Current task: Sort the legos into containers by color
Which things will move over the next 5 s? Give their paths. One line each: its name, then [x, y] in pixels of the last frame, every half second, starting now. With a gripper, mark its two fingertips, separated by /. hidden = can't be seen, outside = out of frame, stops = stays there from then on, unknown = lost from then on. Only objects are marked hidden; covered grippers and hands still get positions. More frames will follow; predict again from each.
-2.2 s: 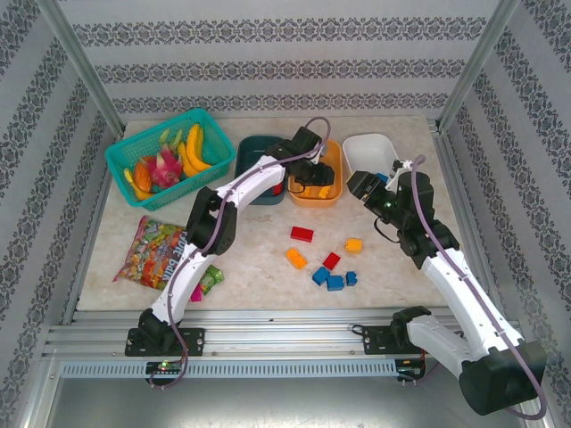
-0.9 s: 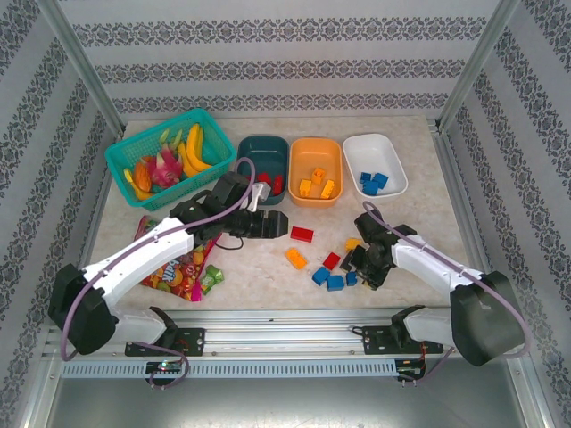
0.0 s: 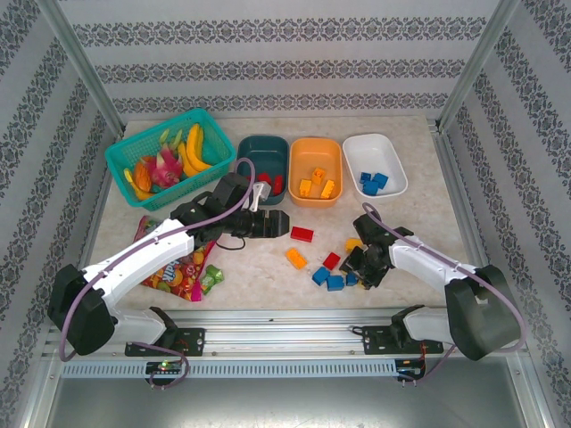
small blue lego brick: [352, 278] [351, 277] [364, 211] [372, 161] stops
long red lego brick: [302, 234] [302, 234] [302, 234] [302, 234] [302, 234] [302, 234] [302, 234] hidden hidden hidden [260, 164]
robot's left gripper: [269, 227]/[289, 227] [271, 229]/[291, 228] [282, 211]/[303, 209] [294, 173]/[315, 168] [297, 167]/[318, 162] [289, 207]/[317, 211] [290, 232]/[319, 239] [287, 231]/[312, 240] [291, 229]/[307, 235] [259, 165]/[278, 164] [252, 161]/[268, 160]
robot's right gripper: [345, 273]/[357, 282] [347, 273]/[354, 278] [363, 212]/[369, 217] [373, 151]/[379, 155] [368, 151]/[379, 160] [353, 151]/[371, 162] [353, 226]/[375, 235] [348, 233]/[369, 242] [346, 232]/[365, 241] [314, 210]/[332, 215] [303, 187]/[322, 192]

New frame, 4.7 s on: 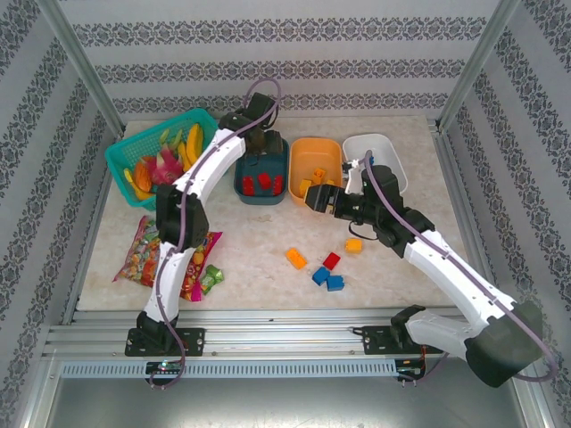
long orange lego brick: [296, 259] [296, 259] [296, 259] [296, 259] [297, 256] [299, 251] hidden [304, 160] [300, 164] stops
robot's left gripper: [256, 150]/[273, 148] [249, 166]/[269, 163] [248, 150]/[274, 145] [219, 183]/[250, 172] [201, 239]/[229, 228] [201, 250]/[227, 238] [223, 216]/[248, 204] [242, 190]/[266, 178] [252, 185]/[277, 174] [256, 188]/[282, 183] [289, 223]/[312, 231]
robot's right gripper: [305, 195]/[323, 200] [305, 186]/[323, 192] [311, 196]/[332, 199] [289, 251]/[310, 242] [290, 262]/[306, 254] [295, 259]/[303, 255] [308, 166]/[317, 166] [306, 154]/[314, 156] [301, 156]/[316, 160] [322, 133]/[338, 137] [345, 228]/[360, 236]

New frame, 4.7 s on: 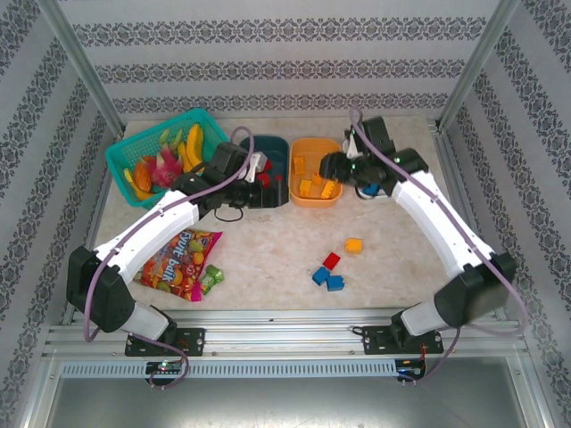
short red lego brick: [331, 261] hidden hidden hidden hidden hidden hidden hidden [280, 160] stops
robot's left gripper: [261, 198]/[287, 197] [303, 237]/[324, 248] [320, 252]/[339, 265] [325, 259]/[333, 264] [304, 217]/[312, 220] [270, 155]/[279, 154] [269, 165]/[282, 161] [264, 154]/[284, 147] [243, 193]/[267, 184] [212, 247]/[237, 237] [209, 251]/[234, 239]
robot's right gripper: [324, 169]/[341, 174] [354, 251]/[368, 262] [362, 265]/[378, 278] [365, 269]/[380, 281] [353, 254]/[368, 266] [309, 208]/[323, 218] [306, 202]/[320, 211] [307, 221]/[326, 225] [309, 270]/[333, 260] [312, 278]/[332, 266] [316, 280]/[329, 271]

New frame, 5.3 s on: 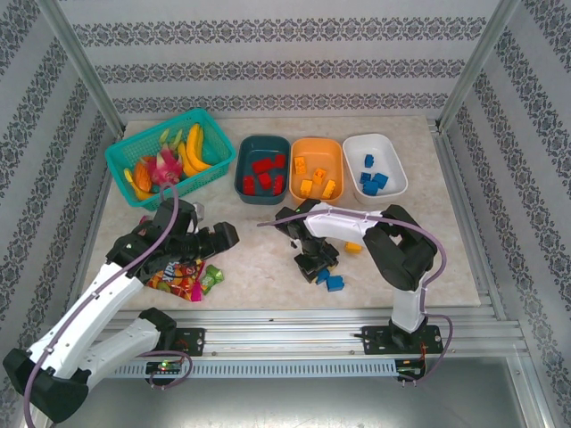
blue lego brick: [321, 276] [354, 196] [363, 162] stops
robot's left gripper: [211, 251]/[236, 239] [234, 230]/[258, 218] [274, 193]/[298, 184] [286, 189]/[310, 183] [296, 194]/[322, 193] [327, 222]/[351, 229] [340, 239]/[365, 251] [346, 245]/[358, 251] [333, 207]/[346, 209] [316, 141]/[328, 139] [313, 156]/[327, 152]
robot's right gripper: [317, 278]/[328, 271] [344, 188]/[357, 188] [358, 159]/[368, 166] [355, 157]/[366, 168] [367, 140]/[380, 151] [375, 224]/[391, 235] [366, 270]/[382, 282] [365, 279]/[381, 290] [361, 273]/[376, 283] [348, 252]/[362, 263] [347, 250]/[361, 261]

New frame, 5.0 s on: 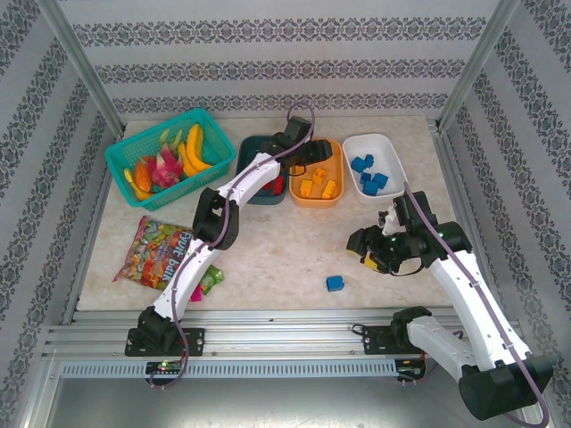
blue lego brick: [335, 284] [335, 284] [335, 284] [335, 284] [335, 284] hidden hidden [379, 163] stops
robot's left gripper: [313, 156]/[327, 152] [311, 154]/[329, 149] [271, 177]/[297, 170] [243, 230]/[269, 226] [243, 231]/[269, 228] [255, 188]/[282, 185] [249, 164]/[278, 161] [247, 164]/[276, 159] [221, 176]/[255, 169] [162, 210]/[199, 208] [154, 223]/[187, 224]
robot's right gripper: [347, 250]/[361, 261] [348, 249]/[363, 258] [327, 272]/[353, 272] [327, 284]/[348, 283] [329, 277]/[342, 276] [363, 182]/[375, 188] [381, 155]/[389, 163] [378, 158]/[388, 169] [381, 122]/[401, 146] [370, 184]/[402, 194] [370, 193]/[402, 195]

